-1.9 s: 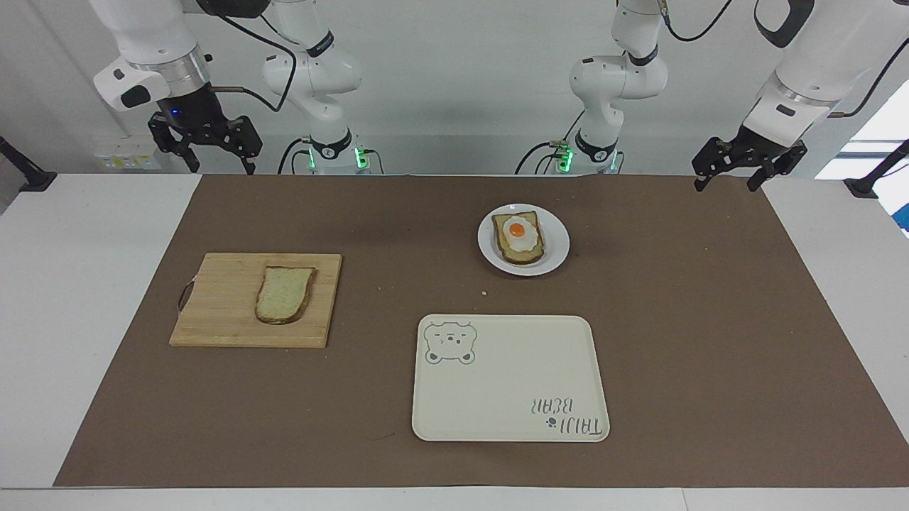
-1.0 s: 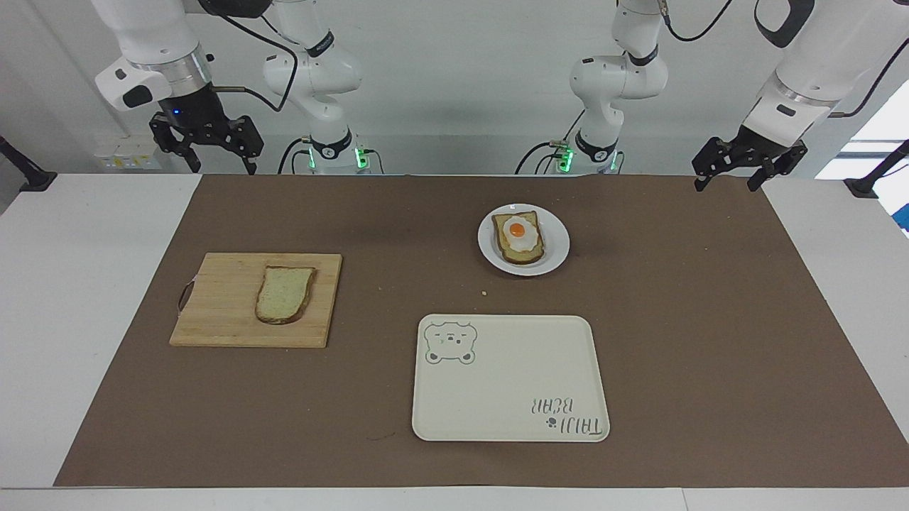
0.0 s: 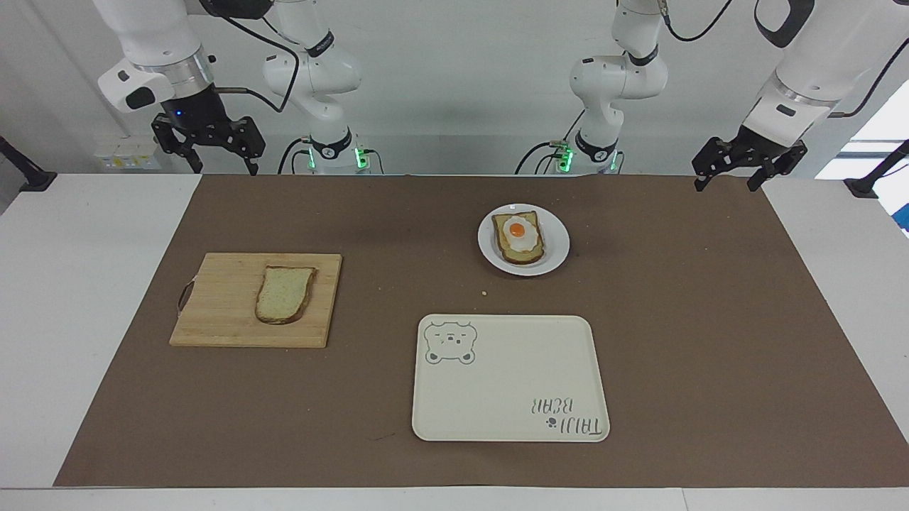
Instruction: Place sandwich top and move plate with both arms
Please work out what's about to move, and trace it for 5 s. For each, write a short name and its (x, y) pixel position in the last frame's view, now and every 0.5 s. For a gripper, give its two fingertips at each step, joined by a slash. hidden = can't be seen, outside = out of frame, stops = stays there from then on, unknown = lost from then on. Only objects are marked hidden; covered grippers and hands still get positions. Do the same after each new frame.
plain bread slice: (286, 294) (286, 294) (286, 294) (286, 294) (286, 294) (286, 294) (286, 294) (285, 294) (284, 292) (285, 281) (313, 267)
robot's right gripper: (200, 170)/(252, 172) (206, 204)/(257, 205) (214, 244)/(261, 244) (228, 272)/(269, 271) (230, 288)/(267, 285) (242, 296)/(277, 292) (255, 297)/(276, 294) (262, 296)/(268, 296) (263, 296)/(266, 296) (262, 282)/(265, 281) (286, 268)/(289, 267)

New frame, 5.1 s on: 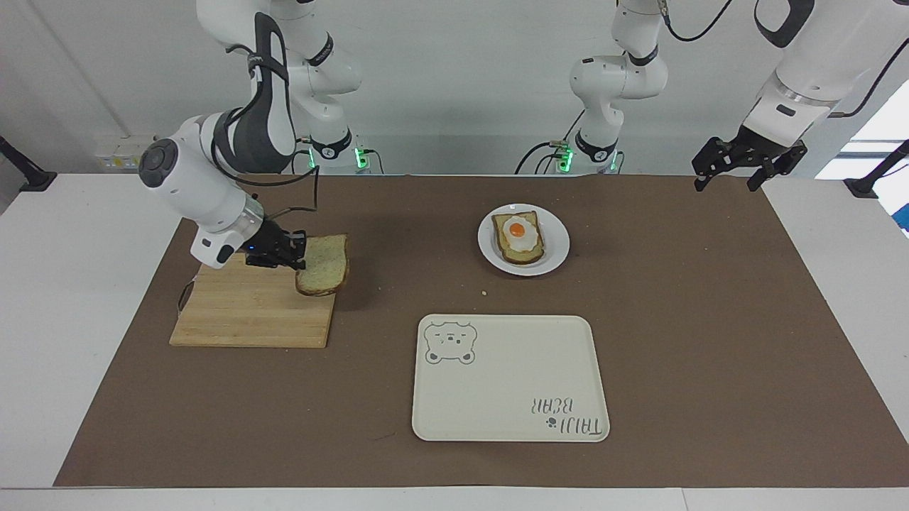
plain bread slice: (322, 264) (390, 259) (460, 239) (509, 226) (522, 233) stops
robot's left gripper: (702, 187)/(751, 186) (702, 187)/(751, 186) (702, 187)/(751, 186) (691, 186)/(739, 187) (676, 187)/(721, 191) (659, 192)/(700, 200) (657, 204)/(693, 216) (628, 222)/(658, 235) (593, 230)/(616, 244) (559, 228)/(578, 242) (549, 230)/(560, 238)
robot's right gripper: (299, 268)/(302, 267) (370, 260)/(372, 260) (439, 240)/(442, 239) (489, 226)/(492, 225) (503, 234)/(506, 233) (513, 233)/(516, 233) (499, 244)/(515, 239) (457, 261)/(495, 253) (410, 241)/(451, 234) (354, 215)/(398, 209) (270, 200)/(316, 199)

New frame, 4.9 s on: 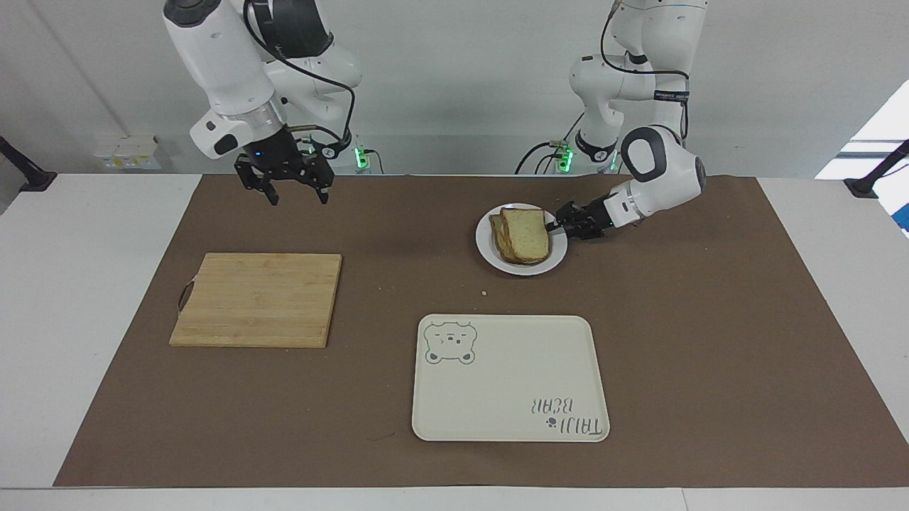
plain bread slice: (525, 234) (521, 234) (521, 234) (525, 238) (533, 246) (542, 281) (540, 328) (522, 350) (512, 358) stops
white round plate: (521, 238) (517, 238) (517, 238) (520, 242) (528, 251) (536, 286) (535, 333) (519, 355) (508, 363) stops
toast with fried egg: (516, 237) (511, 237) (511, 237) (513, 241) (518, 250) (525, 286) (524, 330) (508, 353) (499, 361) stops
robot's left gripper: (549, 230)/(560, 238) (551, 232)/(555, 235) (553, 232)/(554, 232) (565, 235)/(566, 236) (567, 238)/(567, 239) (582, 268)/(582, 269) (574, 313)/(575, 313) (563, 341)/(564, 342) (548, 344)/(552, 345) (576, 342)/(597, 351) (614, 323)/(649, 327)
robot's right gripper: (281, 202)/(327, 201) (223, 181)/(273, 182) (199, 167)/(252, 169) (202, 164)/(255, 166) (201, 163)/(253, 164) (190, 162)/(241, 165) stops

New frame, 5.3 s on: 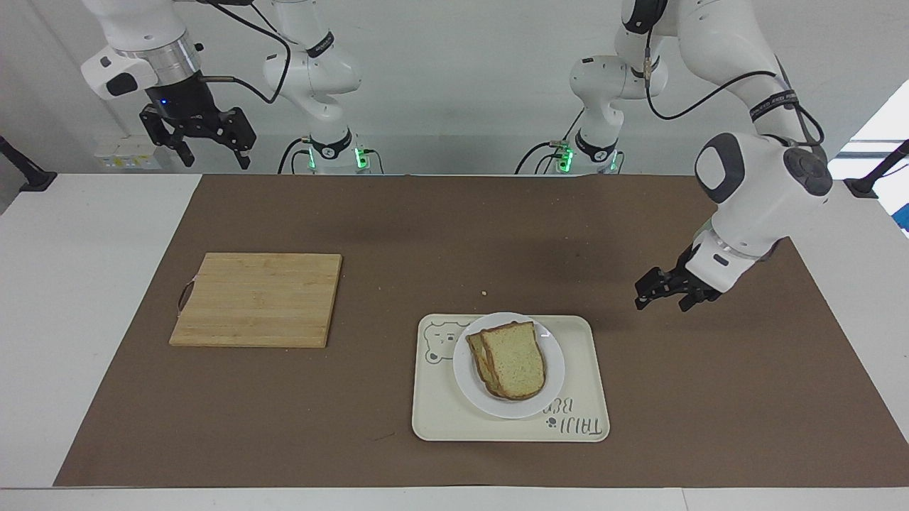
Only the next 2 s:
robot's left gripper: (641, 305)/(681, 307) (699, 259)/(746, 255) (707, 199)/(756, 195) (703, 186)/(752, 183) (704, 185)/(754, 184)

